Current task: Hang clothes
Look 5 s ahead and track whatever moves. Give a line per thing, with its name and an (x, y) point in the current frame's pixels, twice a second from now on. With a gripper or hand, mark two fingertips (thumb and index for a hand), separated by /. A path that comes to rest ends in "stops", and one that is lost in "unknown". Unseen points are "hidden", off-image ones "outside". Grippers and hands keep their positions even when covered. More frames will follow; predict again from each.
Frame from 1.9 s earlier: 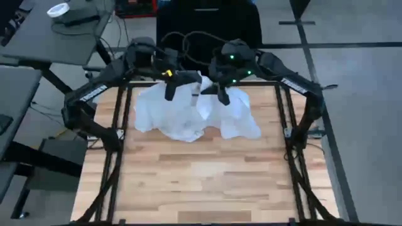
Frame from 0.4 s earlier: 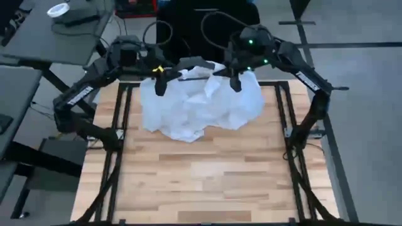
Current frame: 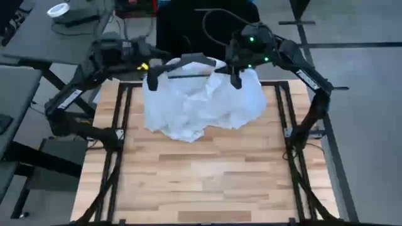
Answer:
white shirt: (201, 100) (199, 104) (199, 107) (199, 106) (199, 103) (201, 94) (201, 78) (198, 64) (195, 50) (193, 46) (194, 47)
grey hanger: (195, 65) (188, 74) (184, 80) (185, 76) (186, 70) (193, 51) (200, 28) (200, 15) (200, 3) hidden (199, 2)
hand on the right: outside outside outside outside outside outside outside outside (240, 181)/(245, 175) (232, 177)/(236, 169) (238, 183)/(243, 176)
robot's left gripper: (172, 55)/(175, 65) (170, 40)/(174, 50) (177, 45)/(178, 56) (179, 54)/(179, 55) (177, 44)/(178, 45) (172, 52)/(174, 56) (168, 57)/(170, 62) (167, 61)/(169, 65) (169, 52)/(172, 57) stops
robot's right gripper: (215, 71)/(215, 70) (210, 77)/(210, 76) (206, 85)/(206, 83) (206, 84)/(206, 82) (207, 77)/(207, 76) (212, 66)/(212, 65) (222, 28)/(223, 28) (213, 13)/(214, 13) (216, 6)/(217, 6) (210, 5)/(211, 4) (208, 14)/(209, 13)

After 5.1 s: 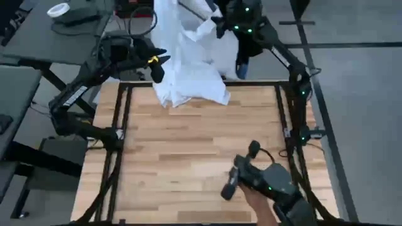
white shirt: (195, 48) (201, 61) (206, 74) (209, 82) (207, 80) (202, 77) (200, 78) (199, 77) (206, 72) (212, 66) (209, 52)
grey hanger: (199, 2) (199, 22) (200, 41) (200, 52) (200, 49) (199, 44) (200, 46) (200, 44) (202, 29) (204, 14) (207, 1)
hand on the right: (241, 185)/(245, 178) outside outside outside outside outside outside outside outside outside (285, 200)/(288, 192)
robot's left gripper: (167, 51)/(170, 56) (160, 44)/(166, 52) (154, 46)/(160, 56) (159, 58)/(163, 68) (165, 66)/(165, 67) (158, 61)/(158, 62) (158, 60)/(158, 61) (156, 59)/(156, 60) (152, 50)/(155, 55) (129, 40)/(137, 47) (130, 40)/(137, 48)
robot's right gripper: (212, 17)/(212, 16) (226, 33)/(227, 32) (223, 57)/(223, 56) (220, 60)/(220, 58) (219, 60)/(219, 55) (238, 50)/(240, 41) (239, 57)/(240, 49) (233, 55)/(234, 48) (232, 53)/(232, 51) (238, 30)/(239, 29) (241, 14)/(242, 13)

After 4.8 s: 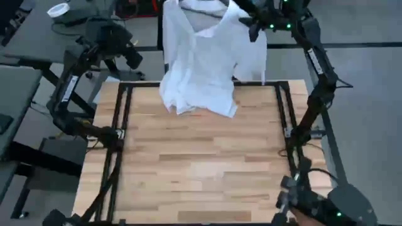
hand on the right: (291, 210)/(294, 202) (275, 185)/(280, 178) (281, 195)/(287, 188) outside outside outside outside outside outside outside outside
robot's left gripper: (129, 40)/(137, 47) (130, 41)/(137, 48) (130, 43)/(137, 50) (142, 47)/(148, 53) (166, 57)/(169, 64) (173, 67)/(177, 75) (182, 85)/(186, 93) (185, 97)/(188, 106) (187, 96)/(190, 104) (183, 75)/(187, 83) (171, 60)/(175, 68)
robot's right gripper: (240, 18)/(241, 17) (235, 12)/(236, 11) (237, 19)/(241, 15) (257, 18)/(265, 12) (241, 69)/(245, 60) (242, 100)/(243, 92) (267, 114)/(267, 108) (269, 123)/(269, 118) (269, 114)/(269, 113) (267, 94)/(266, 93) (244, 69)/(246, 64)

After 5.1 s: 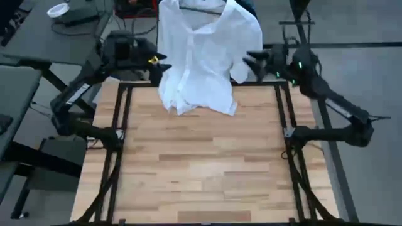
white shirt: (205, 53) (205, 53) (206, 53) (206, 52) (209, 56) (211, 60) (205, 69) (199, 74) (192, 78) (199, 83) (205, 88)
grey hanger: (204, 1) (204, 1) (204, 1) (204, 0) (200, 7) (196, 14) (180, 29) (170, 40) (166, 40) (153, 38) (141, 36)
hand on the right: outside (302, 205)/(307, 198) (295, 196)/(300, 189) (288, 186)/(293, 180) outside outside outside outside outside outside outside
robot's left gripper: (167, 57)/(171, 65) (157, 56)/(161, 64) (157, 57)/(162, 65) (157, 58)/(162, 65) (157, 57)/(162, 65) (159, 51)/(164, 58) (156, 26)/(163, 38) (162, 21)/(167, 28) (156, 25)/(158, 27) (155, 26)/(158, 28) (138, 25)/(141, 27)
robot's right gripper: (243, 58)/(246, 53) (253, 8)/(259, 3) (241, 20)/(244, 16) (240, 17)/(240, 16) (254, 6)/(255, 4) (247, 26)/(248, 24) (228, 44)/(229, 42) (220, 58)/(221, 55) (225, 67)/(227, 61) (227, 62)/(227, 61) (262, 50)/(262, 50)

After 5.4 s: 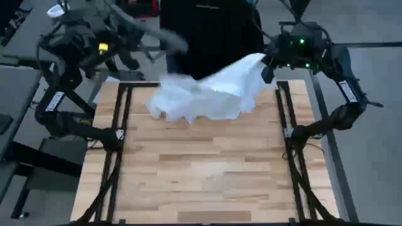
white shirt: (210, 92) (222, 106) (226, 114) (225, 115) (225, 116) (225, 114) (227, 116) stops
grey hanger: (131, 35) (149, 70) (158, 101) (159, 120) (161, 129) stops
robot's left gripper: (145, 20)/(147, 23) (152, 64)/(153, 66) (152, 101)/(154, 102) (149, 118)/(151, 119) (149, 135)/(154, 137) (158, 118)/(162, 121) (159, 106)/(162, 109) (161, 102)/(163, 105) stops
robot's right gripper: (254, 56)/(254, 56) (254, 80)/(254, 80) (240, 109)/(240, 109) (232, 128)/(232, 128) (230, 125)/(230, 125) (226, 110)/(230, 108) (248, 112)/(254, 109) (238, 65)/(243, 62) (250, 15)/(257, 10) (246, 14)/(251, 10) (233, 27)/(236, 23)

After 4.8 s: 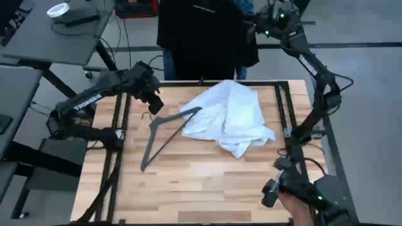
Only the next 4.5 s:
black shirt: (207, 38) (210, 38) (219, 38) (213, 45) (198, 62) (196, 64) (192, 66) (187, 68) (184, 69) (182, 70)
grey hanger: (206, 1) (209, 1) (217, 2) (210, 14) (182, 34) (178, 38) (174, 41) (164, 36) (151, 26) (141, 18)
hand on the right: (278, 194)/(283, 186) (279, 201)/(284, 194) (296, 217)/(301, 209) outside outside outside outside outside outside outside
robot's left gripper: (161, 100)/(164, 104) (162, 99)/(165, 103) (160, 94)/(163, 99) (153, 37)/(158, 44) (162, 28)/(167, 36) (160, 22)/(166, 30) (165, 27)/(169, 31) (155, 26)/(157, 27) (136, 25)/(137, 26) (123, 17)/(124, 18)
robot's right gripper: (238, 20)/(242, 16) (232, 20)/(233, 20) (250, 16)/(251, 16) (246, 34)/(246, 33) (226, 53)/(226, 52) (225, 55)/(226, 54) (222, 65)/(222, 63) (223, 67)/(225, 63) (247, 55)/(247, 55) (256, 57)/(256, 57)

